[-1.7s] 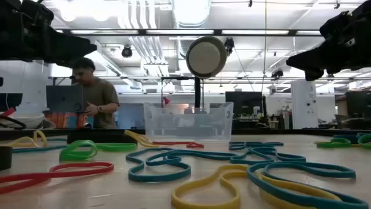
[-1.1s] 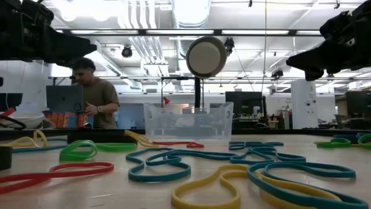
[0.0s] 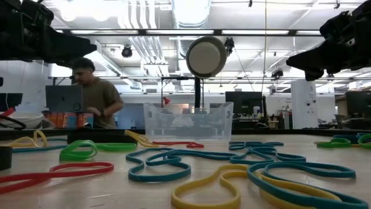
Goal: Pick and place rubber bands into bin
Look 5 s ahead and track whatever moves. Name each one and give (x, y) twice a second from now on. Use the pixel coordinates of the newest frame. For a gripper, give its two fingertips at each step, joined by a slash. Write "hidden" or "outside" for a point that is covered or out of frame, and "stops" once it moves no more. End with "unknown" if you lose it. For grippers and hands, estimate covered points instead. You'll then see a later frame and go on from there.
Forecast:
robot's left gripper: (95, 56)/(90, 53) (95, 56)/(90, 53) (95, 56)/(90, 53) (95, 55)/(90, 52) (96, 40)/(92, 35) (97, 41)/(93, 37) (100, 53)/(97, 50) (104, 79)/(104, 79) (107, 92)/(108, 97) (95, 119)/(96, 124) (91, 119)/(93, 121)
robot's right gripper: (288, 62)/(286, 63) (287, 56)/(285, 58) (287, 56)/(285, 58) (288, 60)/(286, 62) (288, 61)/(286, 63) (288, 60)/(286, 62) (292, 23)/(289, 26) (291, 27)/(288, 29) (286, 50)/(283, 52) (283, 64)/(281, 66) (283, 64)/(281, 66)

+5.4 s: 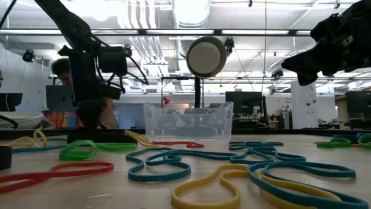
black rubber band: (101, 134) (101, 134) (101, 134) (101, 134) (101, 134) (101, 131) (113, 108) (136, 94) (163, 88) (183, 97) (190, 125)
robot's left gripper: (91, 133)/(92, 136) (98, 123)/(101, 126) (90, 132)/(92, 136) (90, 135)/(93, 138) (91, 137)/(91, 137) (95, 124)/(95, 124) (114, 85)/(114, 85) (145, 66)/(145, 66) (168, 41)/(168, 41) (178, 70)/(178, 70) (181, 75)/(181, 74)

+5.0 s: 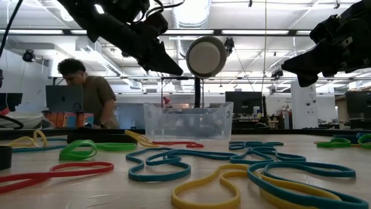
black rubber band: (190, 124) (193, 135) stops
large blue rubber band: (354, 138) (354, 138) (354, 138) (354, 138) (354, 138) (354, 138) (354, 138) (353, 138) (345, 134) (323, 120) (270, 90)
small blue rubber band: (351, 140) (351, 140) (351, 140) (351, 140) (351, 140) (351, 140) (351, 140) (351, 140) (349, 138) (341, 132) (336, 137)
robot's left gripper: (181, 75)/(181, 74) (165, 82)/(165, 81) (148, 67)/(147, 65) (136, 66)/(135, 65) (132, 77)/(129, 76) (131, 80)/(128, 79) (134, 75)/(132, 74) stops
robot's right gripper: (283, 66)/(281, 68) (293, 65)/(289, 68) (293, 90)/(292, 92) (286, 61)/(284, 64) (339, 92)/(338, 92) (357, 118)/(357, 116) (356, 133)/(356, 131) (345, 139)/(345, 137) (342, 140)/(342, 140) (298, 109)/(298, 109) (253, 66)/(253, 66)

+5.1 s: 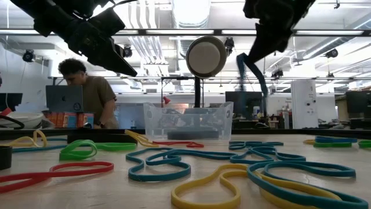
large blue rubber band: (252, 80) (222, 67) (208, 71) (199, 79) (190, 87) (190, 97) (190, 107) (191, 130) stops
robot's left gripper: (135, 75)/(133, 74) (138, 71)/(136, 70) (139, 69)/(138, 67) (139, 69)/(138, 67) (139, 69)/(138, 67) (139, 69)/(138, 67) (139, 69)/(138, 68) (139, 69)/(138, 68) (107, 108)/(103, 107) (100, 133)/(96, 134) (104, 132)/(101, 133)
robot's right gripper: (246, 64)/(246, 64) (216, 49)/(216, 49) (200, 41)/(200, 41) (191, 65)/(191, 65) (190, 66)/(190, 66) (192, 80)/(192, 80) (193, 89)/(194, 88) (192, 89)/(194, 88) (195, 60)/(195, 59) (218, 42)/(217, 42) (231, 48)/(229, 48)

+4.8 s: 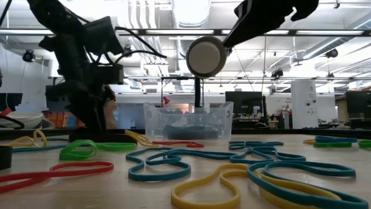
black rubber band: (103, 138) (103, 138) (108, 128) (112, 117) (133, 98) (164, 73) (180, 80) (184, 90) (187, 95) (187, 100) (190, 98)
yellow rubber band: (141, 139) (141, 139) (140, 133) (139, 128) (139, 132) (141, 141) stops
robot's left gripper: (103, 133)/(100, 134) (101, 137)/(97, 138) (104, 134)/(104, 134) (118, 104)/(118, 104) (141, 59)/(141, 59) (165, 49)/(165, 49) (185, 56)/(185, 56) (185, 71)/(185, 71) (181, 74)/(182, 76) (177, 84)/(178, 86) (177, 77)/(180, 78)
robot's right gripper: (227, 46)/(225, 46) (233, 48)/(231, 48) (234, 47)/(232, 48) (245, 69)/(243, 69) (262, 97)/(260, 97) (262, 97)/(260, 97) (261, 97)/(259, 96) (261, 97)/(259, 96) (260, 95)/(258, 95) (256, 92)/(254, 92) (257, 92)/(255, 92)

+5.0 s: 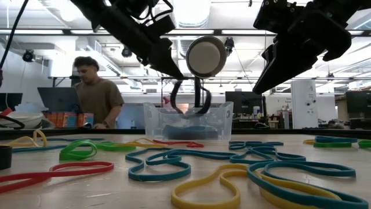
black rubber band: (190, 98) (195, 131) stops
small blue rubber band: (336, 139) (336, 139) (336, 139) (336, 139) (336, 139) (336, 139) (333, 137) (319, 126) (304, 115) (300, 126) (296, 137)
green rubber band: (333, 145) (333, 145) (333, 145) (333, 145) (333, 145) (333, 145) (332, 145) (328, 145) (323, 146) (315, 147) (307, 147)
robot's left gripper: (177, 77)/(180, 78) (173, 76)/(176, 76) (156, 72)/(156, 72) (141, 78)/(141, 78) (138, 74)/(138, 73) stops
robot's right gripper: (257, 92)/(255, 92) (261, 97)/(260, 96) (307, 105)/(304, 104) (317, 121)/(313, 119) (320, 131)/(315, 129) (323, 141)/(319, 139) (320, 138)/(320, 138) (291, 101)/(291, 101) (293, 107)/(293, 107) (275, 105)/(275, 105) (281, 133)/(281, 133)

